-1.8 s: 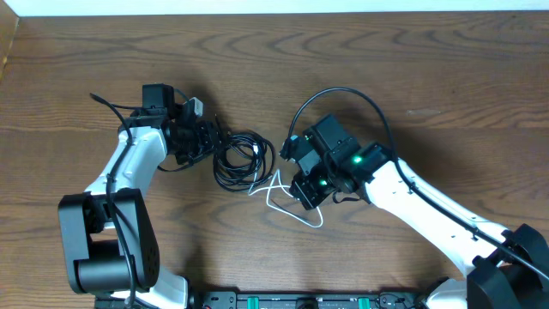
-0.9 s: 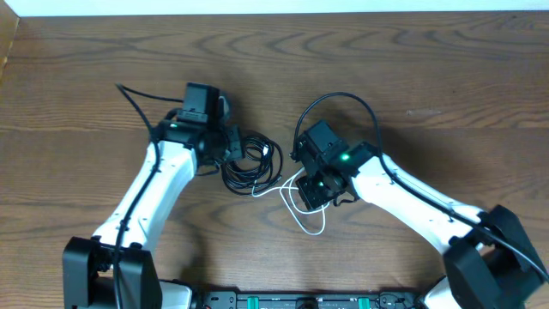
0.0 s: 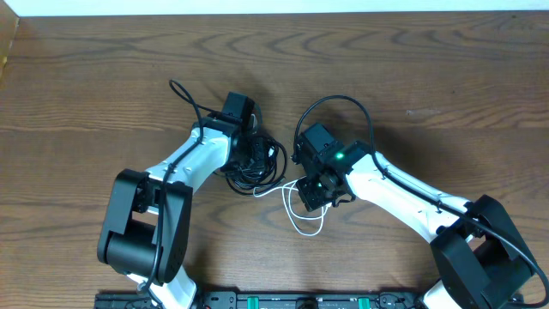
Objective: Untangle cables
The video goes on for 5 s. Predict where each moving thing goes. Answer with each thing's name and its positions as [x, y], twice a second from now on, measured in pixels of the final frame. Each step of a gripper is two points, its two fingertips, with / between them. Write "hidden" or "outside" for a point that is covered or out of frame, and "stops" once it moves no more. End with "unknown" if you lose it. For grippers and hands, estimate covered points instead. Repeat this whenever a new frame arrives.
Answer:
black cable bundle: [255, 163] [255, 163] [255, 163] [236, 163] [205, 163] [174, 163] [180, 158] [219, 150] [237, 152] stops
white cable: [298, 202] [298, 202] [298, 202] [307, 204] [322, 207] [337, 210] [359, 177] [427, 135] [447, 130] [444, 126] [441, 121]
robot's left gripper: [248, 166]/[266, 164] [250, 162]/[268, 160] [251, 162]/[268, 159] [246, 158]/[248, 158] [208, 158]/[209, 157] [169, 163]/[170, 162] [187, 157]/[188, 156] [222, 142]/[224, 141] [227, 146]/[241, 141] [219, 148]/[244, 140] [216, 149]/[246, 139]
robot's right gripper: [308, 199]/[308, 199] [308, 199]/[308, 199] [308, 199]/[308, 199] [309, 200]/[309, 200] [317, 208]/[317, 208] [352, 202]/[352, 202] [385, 145]/[385, 145] [477, 97]/[477, 97] [474, 92]/[524, 109] [458, 94]/[504, 111] [457, 94]/[503, 111]

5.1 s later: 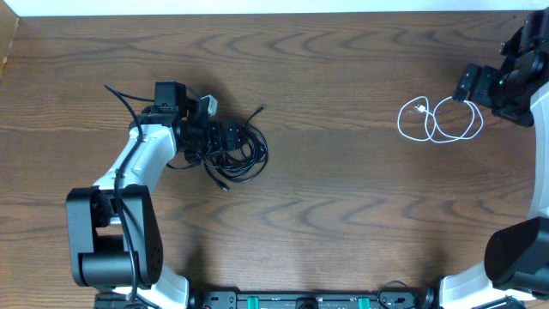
robot's right gripper: [457, 94]/[503, 111] [457, 94]/[503, 111] [457, 94]/[503, 111] [457, 93]/[503, 111] [457, 94]/[503, 111] [457, 93]/[503, 111] [457, 93]/[503, 111] [446, 86]/[478, 106] [367, 104]/[404, 117] [334, 127]/[376, 131] [329, 130]/[371, 133]

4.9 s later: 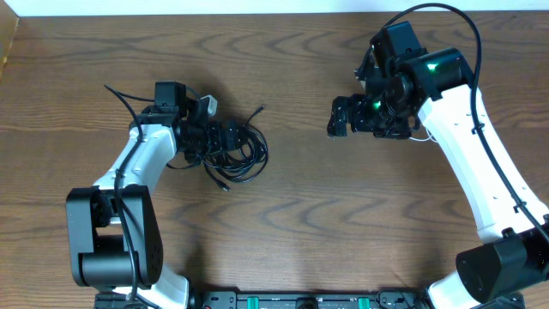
robot's left gripper: [215, 149]/[246, 139] [215, 149]/[246, 139] [215, 149]/[246, 139] [215, 149]/[246, 139] [215, 149]/[246, 139] [215, 143]/[245, 135] [226, 133]/[250, 119] [189, 130]/[221, 113] [171, 143]/[207, 124] stops
robot's right gripper: [329, 130]/[372, 133] [325, 119]/[367, 121] [324, 113]/[366, 116] [324, 113]/[365, 115] [325, 117]/[366, 120] [305, 139]/[336, 136] [283, 154]/[304, 152] [253, 145]/[269, 141] [244, 171]/[258, 167] [236, 144]/[253, 139] [249, 145]/[249, 145]

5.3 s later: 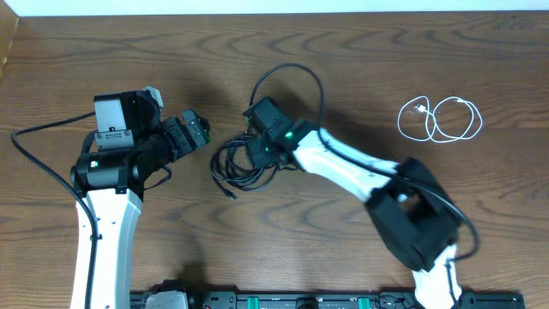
black cable bundle: [243, 161] [257, 164] [265, 165] [265, 165] [265, 165] [265, 165] [269, 168] [267, 176] [268, 176] [278, 175] [280, 175]
robot's left gripper: [171, 143]/[207, 124] [171, 143]/[207, 124] [171, 143]/[207, 124] [171, 143]/[207, 124] [171, 143]/[207, 124] [171, 143]/[207, 124] [171, 143]/[207, 124] [171, 143]/[207, 124] [172, 151]/[208, 131] [175, 175]/[211, 154] [211, 167]/[221, 162]
robot's right gripper: [259, 150]/[259, 150] [258, 138]/[258, 138] [265, 149]/[265, 149] [265, 149]/[265, 149] [266, 148]/[266, 148] [266, 147]/[266, 147] [269, 151]/[269, 151] [269, 162]/[269, 162] [271, 163]/[271, 163] [265, 155]/[287, 150] [299, 148]/[321, 145]

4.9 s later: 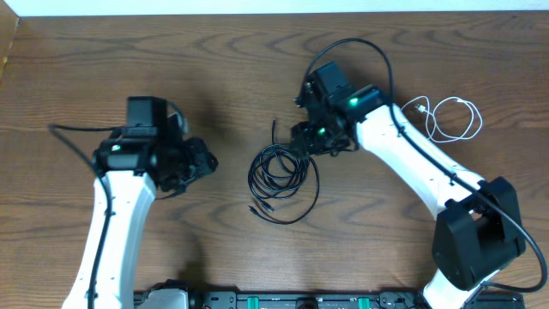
black cable bundle: [280, 175] [280, 175] [280, 175] [280, 175] [283, 179] [273, 157] [277, 154] [281, 155] [283, 156] [283, 160] [292, 157]
robot's left gripper: [198, 171]/[216, 162] [261, 161]/[276, 160] [291, 177]/[309, 180] [290, 165]/[309, 168] [297, 180]/[300, 180] [284, 144]/[286, 144] [281, 138]/[282, 138] [287, 142]/[289, 141] [291, 145]/[292, 145] [291, 151]/[293, 151] [288, 165]/[290, 165]
robot's right gripper: [290, 151]/[312, 147] [320, 148]/[350, 147] [333, 147]/[359, 146] [358, 138]/[380, 140] [360, 138]/[379, 140] [345, 132]/[363, 136] [327, 132]/[336, 133] [319, 136]/[328, 136] [311, 131]/[314, 134] [299, 144]/[302, 145] [305, 118]/[305, 118]

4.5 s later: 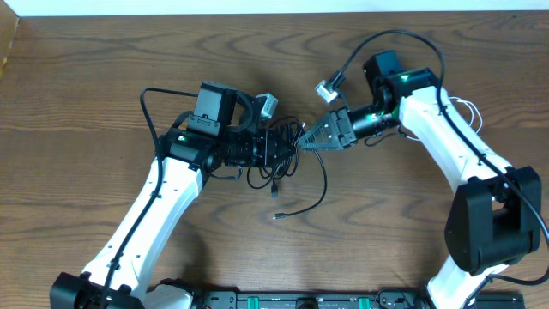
black cable bundle: [283, 160] [292, 157] [301, 155] [296, 144] [283, 157] [263, 168] [259, 167] [260, 170] [266, 161] [271, 154] [280, 149]
robot's left gripper: [291, 151]/[293, 151] [288, 165]/[290, 165] [301, 152]/[301, 152] [258, 127]/[259, 127] [250, 142]/[251, 141] [248, 142]/[249, 141] [248, 142]/[249, 142] [247, 143]/[248, 142] [254, 133]/[254, 132] [259, 134]/[259, 133] [265, 137]/[265, 137]
robot's right gripper: [299, 144]/[302, 145] [305, 118]/[305, 118] [347, 128]/[347, 128] [381, 131]/[381, 131] [358, 131]/[358, 131] [306, 150]/[306, 150] [281, 160]/[298, 149] [266, 156]/[272, 151] [264, 129]/[278, 130] [329, 85]/[343, 102] [321, 101]/[324, 110]

